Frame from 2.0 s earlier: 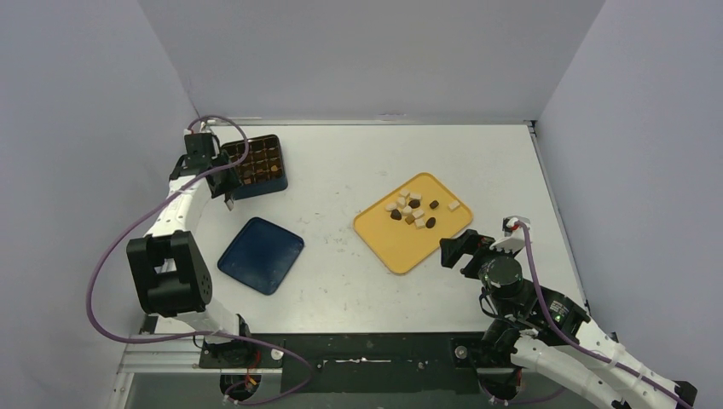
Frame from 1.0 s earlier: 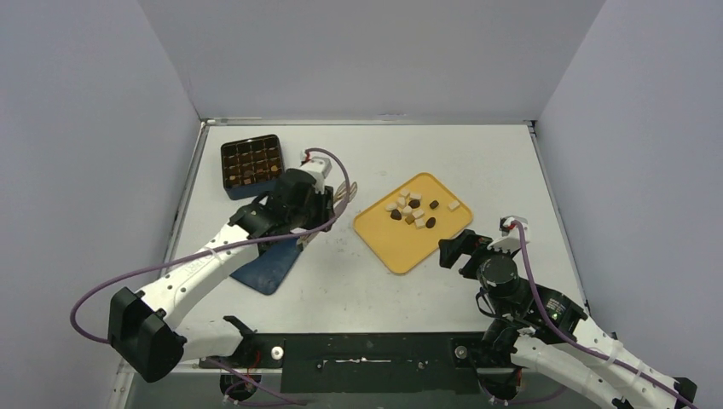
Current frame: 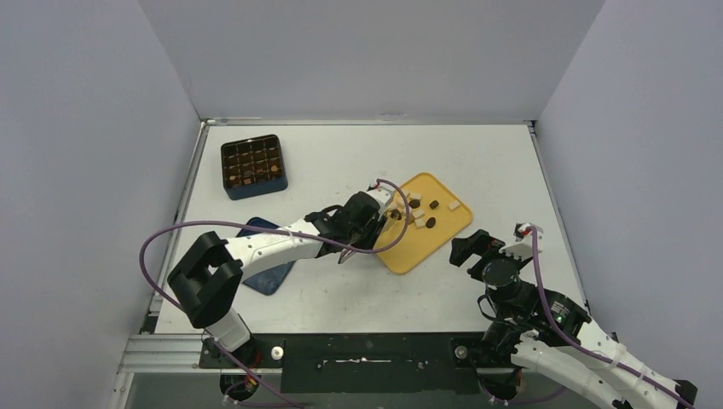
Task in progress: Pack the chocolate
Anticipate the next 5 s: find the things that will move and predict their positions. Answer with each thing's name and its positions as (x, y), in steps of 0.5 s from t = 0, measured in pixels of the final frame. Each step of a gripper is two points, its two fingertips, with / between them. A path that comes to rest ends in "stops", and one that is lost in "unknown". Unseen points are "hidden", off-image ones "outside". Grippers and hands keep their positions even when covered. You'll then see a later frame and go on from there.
metal tongs: (369, 237) (375, 235) (372, 235) (369, 235) (359, 226) (306, 183) (272, 170) (266, 164) (266, 164) (266, 164) (276, 158)
robot's left gripper: (365, 235)/(373, 240) (371, 230)/(381, 236) (374, 231)/(382, 236) (371, 233)/(378, 236) (361, 231)/(368, 234) (306, 180)/(313, 181) (264, 169)/(270, 168) (266, 162)/(272, 160) (263, 167)/(271, 165) (262, 166)/(272, 164) (266, 162)/(277, 160)
robot's right gripper: (454, 239)/(485, 251) (456, 239)/(487, 252) (461, 237)/(491, 251) (453, 239)/(485, 251) (450, 238)/(481, 248) (442, 239)/(472, 247) (441, 238)/(471, 246) (441, 238)/(471, 246) (443, 239)/(473, 246) (444, 240)/(474, 248) (448, 240)/(479, 248)

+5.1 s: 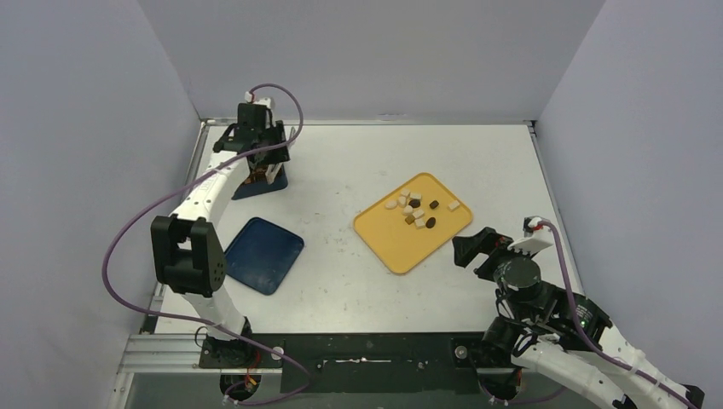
metal tongs: (279, 156) (335, 174) (371, 219) (368, 225) (368, 224) (370, 225) (371, 226) (367, 220) (363, 214) (321, 177) (269, 162)
robot's left gripper: (276, 158)/(287, 156) (332, 171)/(343, 173) (368, 215)/(379, 220) (366, 218)/(376, 224) (364, 217)/(374, 223) (367, 220)/(376, 225) (369, 221)/(377, 226) (368, 223)/(374, 227) (364, 219)/(369, 222) (311, 167)/(317, 168) (263, 158)/(269, 156)

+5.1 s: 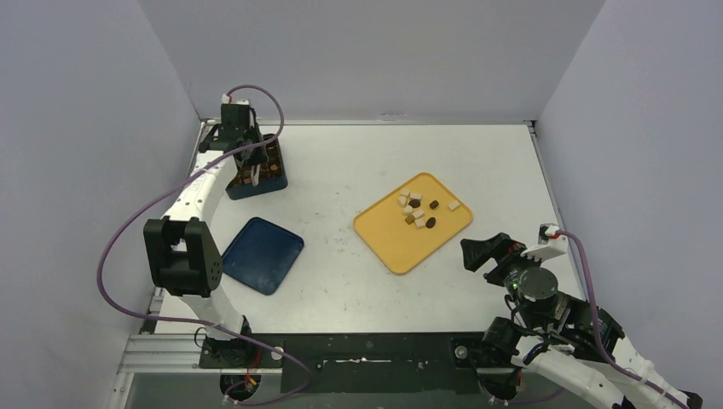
metal tongs: (254, 158) (251, 162) (252, 162) (257, 157) (300, 164) (344, 195) (370, 221) (386, 238) (388, 242) stops
robot's left gripper: (256, 160)/(262, 159) (253, 165)/(259, 163) (252, 166)/(260, 164) (251, 163)/(261, 160) (296, 155)/(306, 155) (346, 199)/(354, 201) (373, 222)/(380, 225) (385, 233)/(392, 237) (385, 237)/(392, 241) stops

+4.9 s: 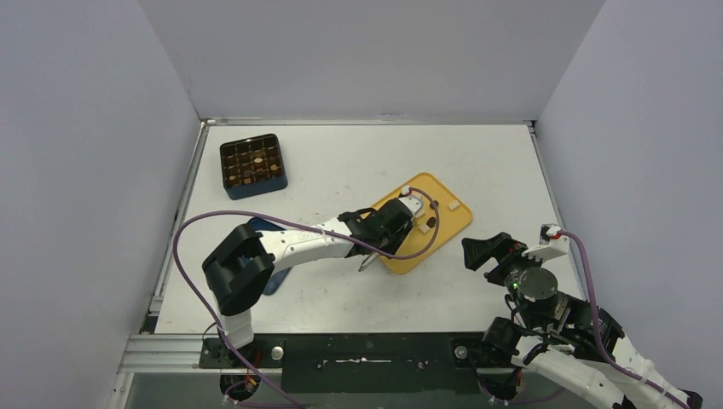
metal tongs: (391, 245) (389, 243) (363, 215) (362, 212) (377, 228) (378, 233) (379, 237) (351, 207) (305, 173) (256, 160) (247, 163)
robot's left gripper: (385, 241)/(392, 246) (384, 240)/(389, 244) (374, 210)/(378, 212) (356, 199)/(363, 202) (379, 233)/(386, 239) (378, 232)/(387, 239) (378, 234)/(384, 239) (364, 214)/(369, 217) (292, 170)/(299, 170) (252, 162)/(258, 161) (242, 168)/(248, 167)

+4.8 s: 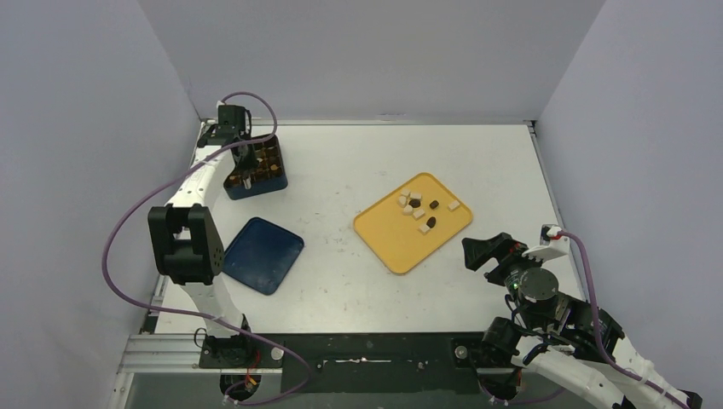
metal tongs: (247, 163) (246, 163) (251, 159) (281, 155) (333, 182) (365, 229) (386, 243) (396, 250) stops
robot's left gripper: (245, 168)/(250, 167) (242, 170)/(249, 168) (241, 169)/(252, 167) (287, 157)/(297, 157) (337, 182)/(347, 185) (368, 228)/(376, 233) (389, 239)/(397, 245) (394, 247)/(402, 254) stops

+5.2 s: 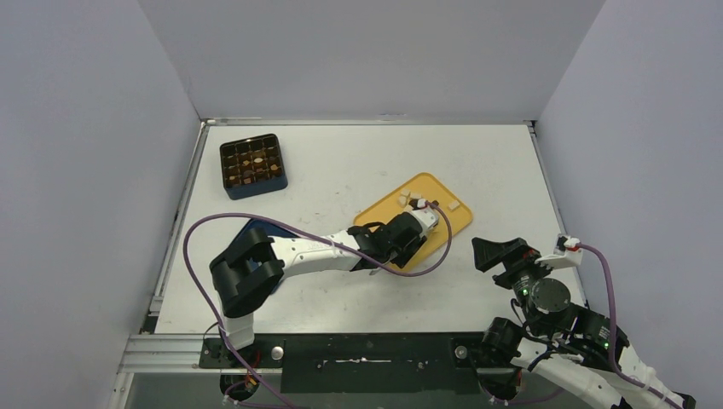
metal tongs: (399, 251) (396, 248) (383, 235) (341, 195) (259, 164) (236, 162) (229, 161) (233, 165) (233, 165) (246, 167) (287, 173)
robot's left gripper: (399, 244)/(407, 252) (399, 245)/(405, 251) (393, 239)/(398, 244) (336, 195)/(343, 197) (255, 167)/(262, 166) (232, 169)/(238, 167) (226, 168)/(232, 166) (229, 172)/(235, 170) (231, 176)/(239, 173) (228, 170)/(238, 167) (265, 159)/(274, 157)

